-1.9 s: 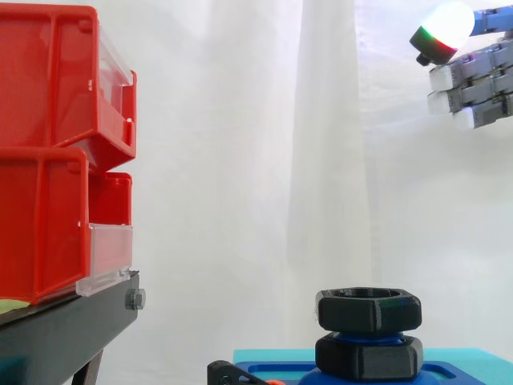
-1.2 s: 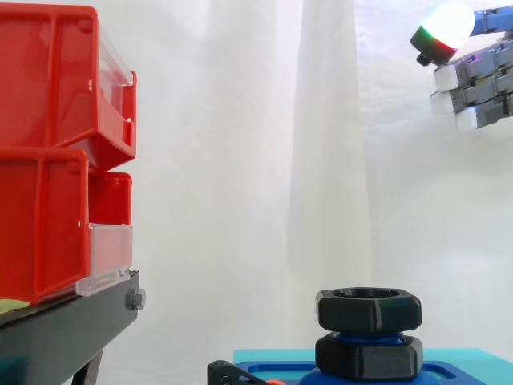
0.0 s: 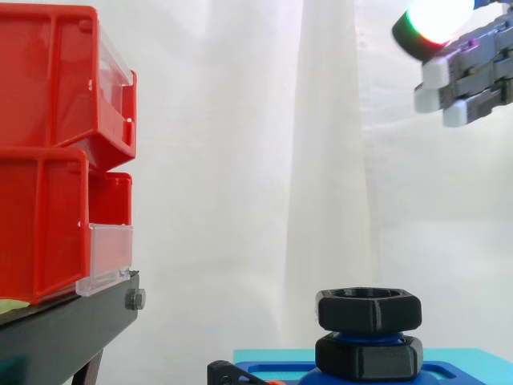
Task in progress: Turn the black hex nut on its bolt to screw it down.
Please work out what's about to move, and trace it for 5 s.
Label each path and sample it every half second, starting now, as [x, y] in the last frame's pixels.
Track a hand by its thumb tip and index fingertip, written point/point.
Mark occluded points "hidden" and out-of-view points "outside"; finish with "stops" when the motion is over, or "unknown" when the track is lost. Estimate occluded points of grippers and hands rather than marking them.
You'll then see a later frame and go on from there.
five-fingered robot hand: [511, 0]/[426, 38] [469, 0]/[317, 84] [425, 28]/[269, 124] [402, 87]/[259, 186] [379, 145]/[250, 248] [363, 198]/[250, 297] [360, 242]/[264, 328] [353, 266]/[269, 341] [360, 251]/[278, 340] [357, 232]/[274, 321] [350, 246]/[267, 333]

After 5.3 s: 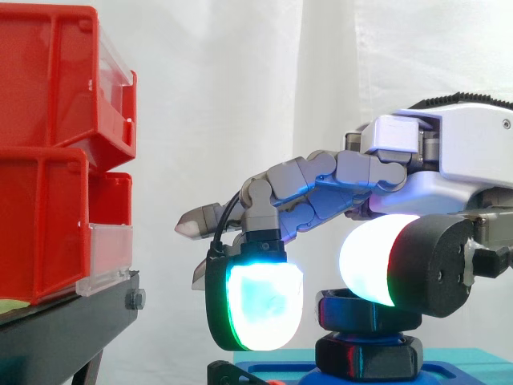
five-fingered robot hand: [345, 260]/[263, 345] [350, 233]/[263, 332] [356, 223]/[273, 326] [364, 228]/[284, 324] [367, 233]/[292, 319] [365, 219]/[296, 296] [369, 183]/[294, 265] [383, 185]/[297, 284] [376, 246]/[287, 337] [366, 257]/[280, 345] [371, 259]/[284, 345]

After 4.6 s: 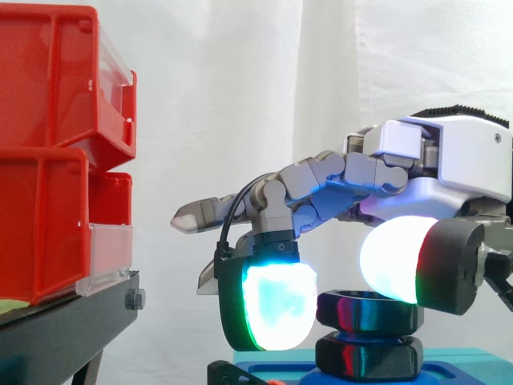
five-fingered robot hand: [365, 257]/[279, 345] [373, 259]/[285, 345] [381, 261]/[291, 345] [389, 231]/[300, 327] [395, 197]/[307, 299] [398, 185]/[303, 284] [399, 192]/[294, 291] [395, 203]/[283, 307] [387, 225]/[275, 326] [381, 245]/[271, 344] [392, 246]/[279, 349]

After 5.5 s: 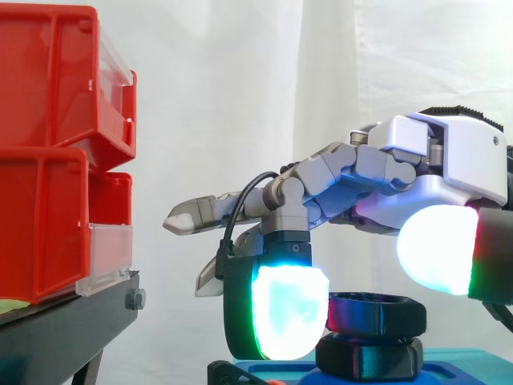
five-fingered robot hand: [402, 246]/[286, 355] [415, 253]/[302, 354] [407, 246]/[298, 341] [407, 242]/[297, 329] [409, 212]/[299, 291] [410, 175]/[302, 246] [412, 138]/[305, 201] [423, 150]/[274, 228] [429, 176]/[267, 256] [421, 215]/[266, 288] [409, 249]/[276, 316]

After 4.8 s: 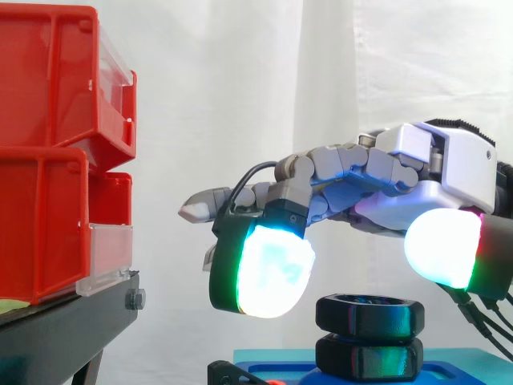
five-fingered robot hand: [410, 245]/[265, 313] [409, 255]/[294, 322] [418, 252]/[298, 317] [421, 250]/[289, 315] [417, 256]/[280, 321] [411, 284]/[277, 347] [410, 296]/[282, 358] [411, 289]/[291, 348] [412, 281]/[294, 339] [410, 279]/[299, 339] [409, 267]/[307, 327]

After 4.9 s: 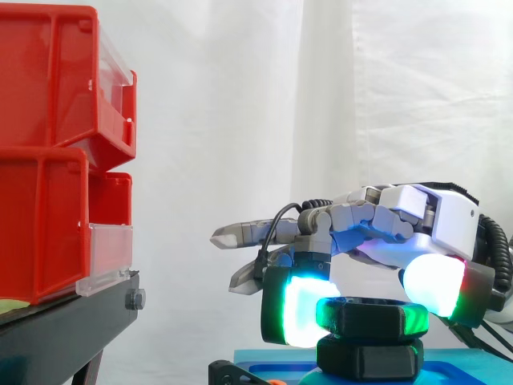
five-fingered robot hand: [408, 281]/[305, 342] [412, 229]/[311, 283] [424, 201]/[310, 255] [424, 199]/[284, 256] [414, 210]/[265, 266] [411, 234]/[271, 292] [413, 268]/[282, 330] [417, 285]/[287, 347] [421, 286]/[288, 343] [420, 279]/[291, 331] [441, 269]/[300, 325]

